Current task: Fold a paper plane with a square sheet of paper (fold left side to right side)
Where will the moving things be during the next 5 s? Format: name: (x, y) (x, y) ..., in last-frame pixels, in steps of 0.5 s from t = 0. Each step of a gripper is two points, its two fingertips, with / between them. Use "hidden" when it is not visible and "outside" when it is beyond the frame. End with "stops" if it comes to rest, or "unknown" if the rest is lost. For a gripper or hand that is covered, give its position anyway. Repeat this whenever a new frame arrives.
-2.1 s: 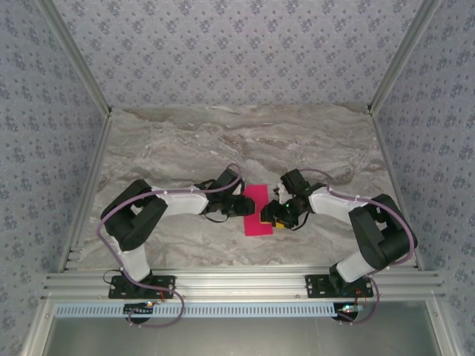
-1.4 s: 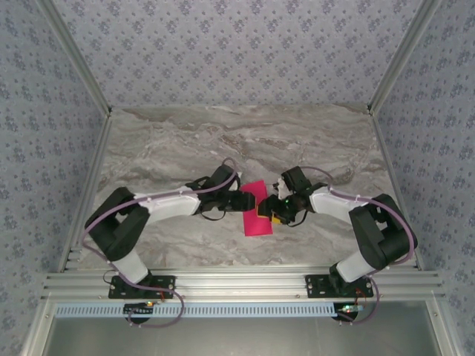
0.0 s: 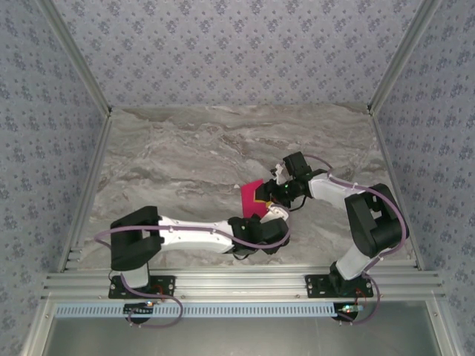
robot's left gripper: (260, 223)/(277, 236) (258, 223)/(267, 230) (263, 226)/(263, 226) (259, 224)/(259, 224) (252, 219)/(252, 219) (247, 218)/(247, 218) stops
robot's right gripper: (253, 200)/(261, 205) (253, 200)/(261, 206) (254, 201)/(262, 206) (258, 184)/(270, 191) (275, 202)/(280, 204) (270, 227)/(270, 227) (270, 230)/(270, 230) (270, 230)/(270, 230) (270, 230)/(270, 230) (267, 217)/(268, 217) (256, 209)/(256, 209)

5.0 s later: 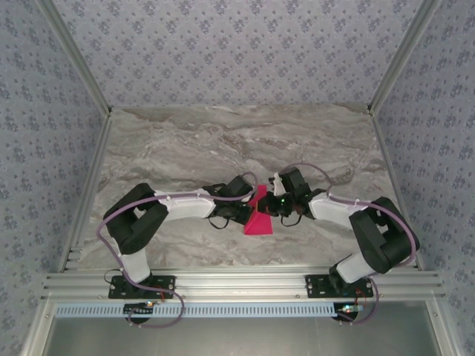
robot's left gripper: (247, 216)/(247, 216) (247, 216)/(247, 216) (247, 216)/(247, 216) (245, 209)/(250, 211) (251, 225)/(255, 226) (252, 232)/(256, 233) (251, 233)/(255, 234) (251, 236)/(254, 237) (242, 240)/(245, 241) (251, 231)/(253, 231) (251, 236)/(252, 236)

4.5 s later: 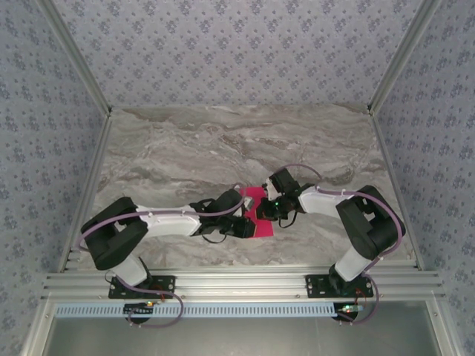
robot's right gripper: (257, 218)/(257, 218) (257, 215)/(258, 215) (255, 225)/(255, 225) (255, 227)/(255, 227) (260, 221)/(260, 221) (268, 211)/(268, 211) (264, 207)/(265, 207) (263, 218)/(264, 218) stops

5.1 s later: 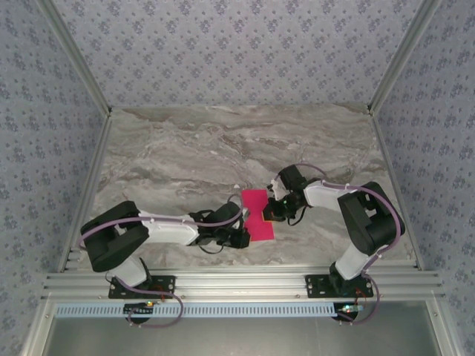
red paper sheet: (258, 215) (258, 215) (258, 214) (258, 214) (258, 213) (257, 210) (254, 159) (247, 165) (241, 171) (232, 180) (228, 201)
robot's left gripper: (246, 241)/(248, 242) (234, 220)/(241, 220) (245, 218)/(252, 218) (249, 217)/(249, 217) (246, 213)/(247, 213) (235, 208)/(246, 208) (215, 185)/(226, 184) (236, 186)/(239, 187) (238, 187)/(238, 187) (227, 200)/(227, 200) (224, 215)/(224, 216)
robot's right gripper: (264, 219)/(264, 220) (264, 200)/(274, 200) (273, 207)/(285, 208) (272, 207)/(284, 208) (258, 210)/(269, 214) (255, 212)/(255, 212) (257, 174)/(257, 174) (243, 178)/(243, 178) (248, 179)/(251, 179) (303, 188)/(321, 190) (317, 193)/(339, 198)

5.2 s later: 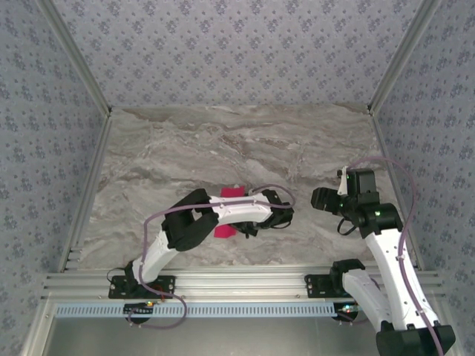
red paper sheet: (229, 212) (236, 210) (237, 210) (237, 210) (238, 210) (240, 209) (241, 208) stops
robot's left gripper: (230, 222)/(231, 222) (239, 218)/(250, 223) (226, 205)/(244, 206) (215, 218)/(230, 214) (225, 218)/(234, 215) (229, 214)/(230, 214) (231, 214)/(231, 214) (232, 214)/(232, 214) (222, 214)/(229, 210) (234, 194)/(237, 193) (247, 199)/(248, 199)
robot's right gripper: (316, 197)/(337, 202) (309, 198)/(329, 202) (279, 200)/(293, 202) (247, 198)/(259, 198) (250, 202)/(262, 202) (251, 227)/(264, 217) (240, 243)/(252, 224) (231, 233)/(236, 224) (235, 228)/(236, 227) (238, 227)/(238, 226) (241, 223)/(241, 223)

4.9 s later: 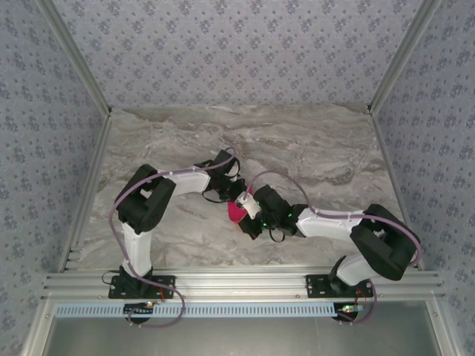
robot's left gripper: (246, 199)/(247, 198) (248, 200)/(248, 199) (248, 200)/(249, 200) (249, 200)/(249, 200) (249, 200)/(249, 200) (249, 200)/(249, 200) (249, 200)/(249, 200) (244, 200)/(247, 200) (244, 205)/(245, 205) (243, 217)/(243, 217) (242, 218)/(242, 218)
robot's right gripper: (239, 224)/(239, 224) (248, 216)/(248, 216) (252, 216)/(252, 216) stops

